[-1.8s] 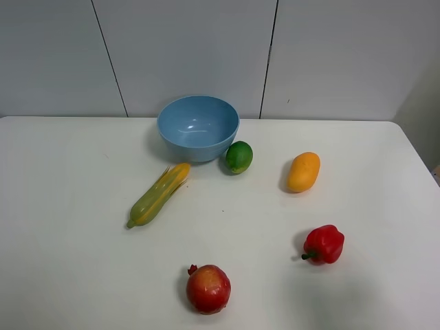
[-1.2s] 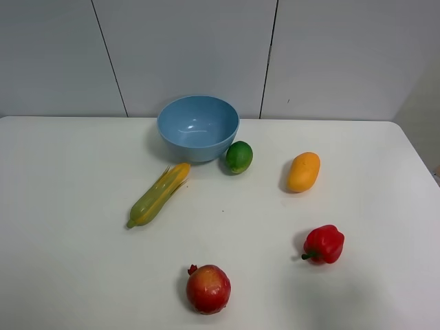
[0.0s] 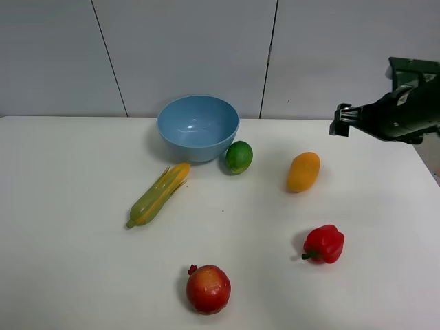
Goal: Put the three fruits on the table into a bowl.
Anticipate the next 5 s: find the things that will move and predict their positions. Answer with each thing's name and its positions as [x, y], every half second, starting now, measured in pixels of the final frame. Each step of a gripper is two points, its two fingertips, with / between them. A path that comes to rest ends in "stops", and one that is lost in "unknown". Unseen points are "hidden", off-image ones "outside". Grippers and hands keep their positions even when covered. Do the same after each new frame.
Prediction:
orange mango: [304, 172] [304, 172] [303, 173] [296, 132] [278, 76] [226, 97] [203, 116] [193, 134] stops
black robot gripper: [333, 133]/[375, 136] [302, 154]/[341, 157] [287, 167]/[321, 169] [280, 125]/[312, 128] [262, 67]/[295, 71] [210, 89]/[241, 92] [183, 99]/[216, 96] [165, 106]/[201, 94] [154, 174]/[190, 151] [171, 215]/[206, 189] [178, 282]/[219, 245]

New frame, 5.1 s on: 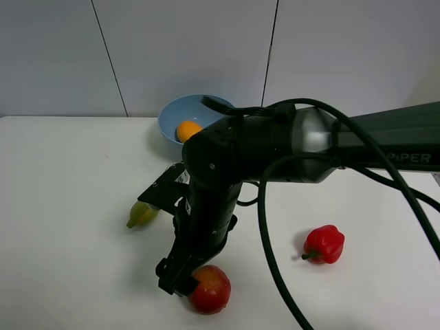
red pomegranate: [208, 289] [208, 289] [208, 289] [206, 284] [203, 278] [204, 215] [204, 152] [208, 120] [213, 127] stops
black robot gripper: [179, 294]/[221, 254] [182, 307]/[223, 264] [197, 316]/[227, 275] [194, 311]/[222, 269] [190, 305]/[217, 264] [191, 233]/[218, 204] [192, 161]/[220, 144] [192, 118]/[224, 108] [201, 95]/[239, 82] [248, 49]/[289, 31] [280, 103]/[316, 86]

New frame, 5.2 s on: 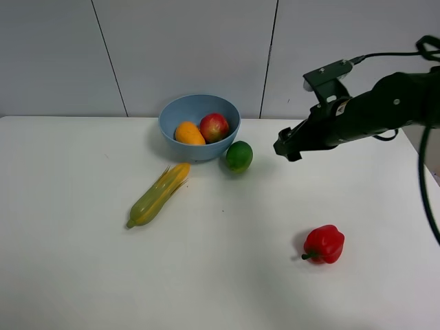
green lime: [239, 157] [240, 156] [239, 157] [240, 160] [239, 119] [227, 109] [212, 135] stops
black robot gripper: [283, 157]/[313, 142] [245, 162]/[271, 146] [227, 166]/[251, 150] [227, 170]/[252, 153] [224, 127]/[252, 114] [208, 104]/[240, 94] [186, 110]/[223, 103] outside outside outside outside

